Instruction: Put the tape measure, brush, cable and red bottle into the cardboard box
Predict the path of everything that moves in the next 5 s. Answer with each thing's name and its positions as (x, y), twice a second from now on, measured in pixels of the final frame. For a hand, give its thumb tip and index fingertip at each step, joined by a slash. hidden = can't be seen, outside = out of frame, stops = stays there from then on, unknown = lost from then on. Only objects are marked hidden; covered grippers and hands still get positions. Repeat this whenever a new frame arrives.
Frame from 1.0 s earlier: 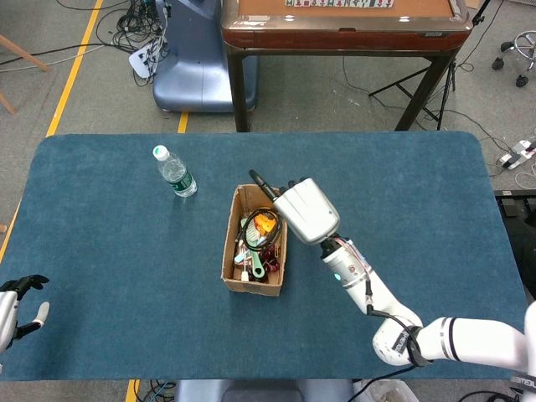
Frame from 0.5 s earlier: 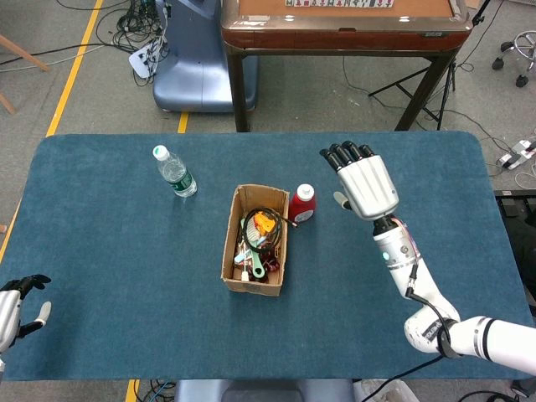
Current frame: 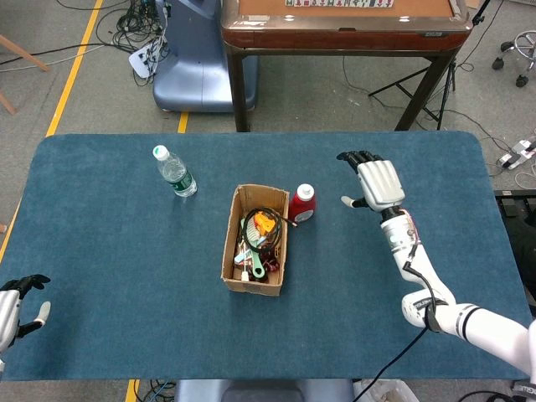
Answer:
red bottle with white cap: (302, 204) (302, 204) (302, 204) (303, 205) (303, 207) (303, 206) (311, 193) (299, 190) (271, 205) (260, 224) (248, 236)
right robot hand: (342, 199)/(337, 157) (319, 209)/(317, 170) (310, 217)/(306, 178) (301, 220)/(300, 186) (294, 220)/(299, 191) (292, 218)/(301, 190) (308, 206)/(312, 179) (300, 205)/(299, 176) (275, 220)/(270, 190) (261, 239)/(252, 209) (273, 233)/(260, 199)

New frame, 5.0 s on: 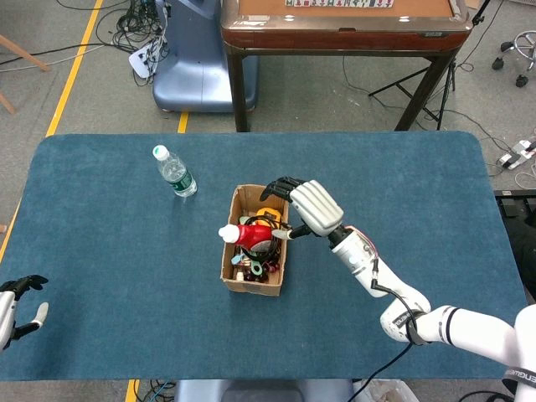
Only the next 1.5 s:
left robot hand: (45, 303)/(49, 281) (49, 303)/(53, 280) (60, 298)/(63, 276) (63, 296)/(67, 274)
right robot hand: (273, 233)/(260, 199) (334, 222)/(325, 190) (410, 246)/(407, 214) (443, 267)/(444, 234)

